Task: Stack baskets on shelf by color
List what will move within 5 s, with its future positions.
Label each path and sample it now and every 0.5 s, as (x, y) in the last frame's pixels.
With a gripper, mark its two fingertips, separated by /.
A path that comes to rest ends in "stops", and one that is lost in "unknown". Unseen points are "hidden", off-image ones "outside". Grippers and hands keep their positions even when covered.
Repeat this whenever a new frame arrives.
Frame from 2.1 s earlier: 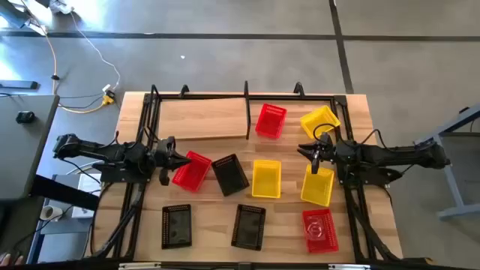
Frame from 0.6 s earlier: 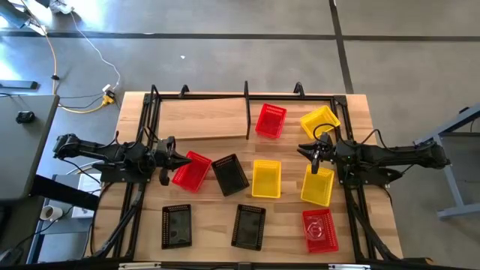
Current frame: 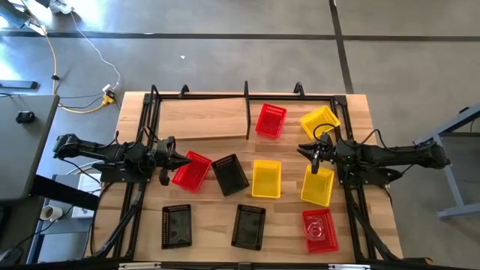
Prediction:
robot's right gripper: (297, 150)/(298, 146) (297, 150)/(298, 147) (297, 150)/(298, 146) (297, 149)/(298, 145) (297, 146)/(297, 143) (300, 139)/(300, 135) (280, 152)/(281, 148) (262, 169)/(262, 164) (247, 178)/(247, 173) (239, 193)/(236, 185) (232, 191)/(230, 184)

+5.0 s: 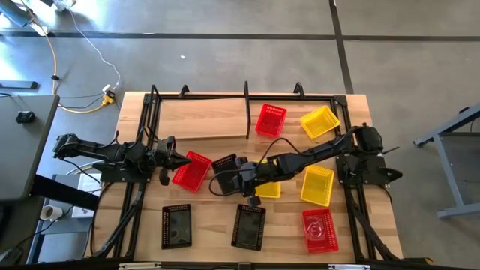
black plastic basket: (230, 175) (230, 175) (230, 175) (231, 173) (232, 170) (230, 150) (226, 126) (225, 120) stops
robot's right gripper: (232, 191)/(230, 184) (236, 194)/(234, 187) (237, 194)/(235, 187) (237, 190)/(237, 188) (237, 186)/(237, 186) (234, 173)/(234, 173) (228, 142)/(228, 142) (231, 129)/(231, 129) (225, 132)/(225, 132) (229, 132)/(229, 132) (231, 133)/(231, 133)

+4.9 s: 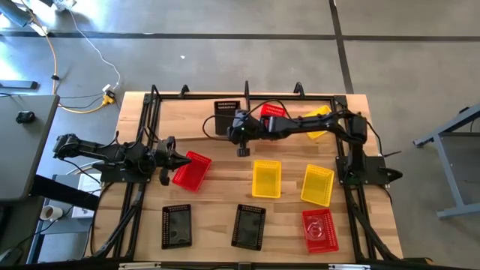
robot's right gripper: (230, 134)/(230, 134) (231, 133)/(231, 133) (232, 132)/(232, 132) (233, 131)/(233, 131) (232, 132)/(232, 131) (232, 133)/(232, 129) (232, 134)/(232, 130) (231, 133)/(231, 129) (228, 134)/(228, 130) (233, 144)/(232, 140) (244, 148)/(244, 144)

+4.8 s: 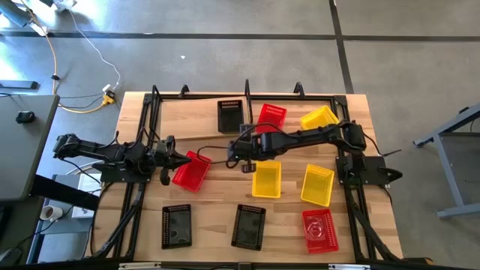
red plastic basket: (192, 171) (192, 171) (192, 171) (192, 171) (192, 171) (192, 171) (192, 171) (194, 168) (191, 164) (187, 149) (184, 134)
robot's left gripper: (192, 161)/(192, 161) (192, 158)/(192, 163) (189, 160)/(188, 165) (186, 161)/(185, 166) (180, 173)/(178, 178) (181, 181)/(179, 186) (182, 180)/(181, 185) (181, 181)/(181, 182) (182, 181)/(182, 181) (178, 174)/(178, 174) (177, 152)/(177, 152)
robot's right gripper: (241, 148)/(240, 144) (249, 148)/(249, 143) (257, 150)/(258, 146) stops

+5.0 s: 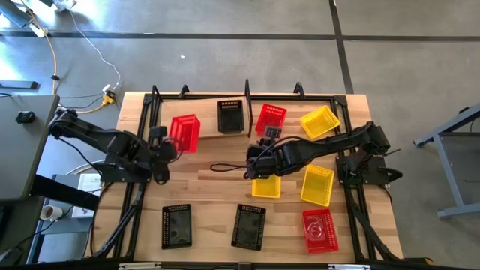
red plastic basket: (184, 134) (179, 121) (173, 121) stops
robot's left gripper: (177, 152)/(177, 152) (172, 138)/(172, 138) (169, 138)/(169, 139) (169, 136)/(169, 137) (169, 135)/(169, 135) (168, 134)/(168, 135) (168, 132)/(168, 135) (168, 132)/(168, 136) (170, 135)/(170, 138) (176, 147)/(176, 151) (182, 159)/(182, 163)
robot's right gripper: (256, 148)/(257, 143) (256, 148)/(257, 143) (256, 148)/(257, 143) (256, 148)/(257, 143) (256, 148)/(257, 144) (256, 148)/(257, 144) (256, 148)/(257, 144) (256, 148)/(257, 144) (256, 158)/(257, 154) (260, 182)/(261, 177) (267, 199)/(268, 194)

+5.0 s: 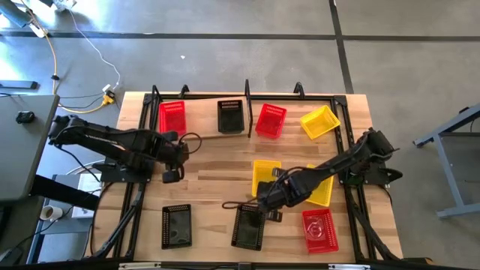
yellow plastic basket: (266, 178) (266, 178) (266, 177) (261, 174) (242, 161) (223, 127) (208, 99) (205, 94) (200, 98) (198, 111) (199, 117)
robot's right gripper: (267, 199)/(268, 194) (267, 200)/(268, 194) (268, 196)/(268, 193) (262, 193)/(262, 193) (243, 182)/(243, 182) (220, 149)/(220, 149) (212, 119)/(212, 119) (211, 105)/(211, 105) (203, 119)/(203, 119) (205, 131)/(205, 131) (204, 136)/(204, 136)

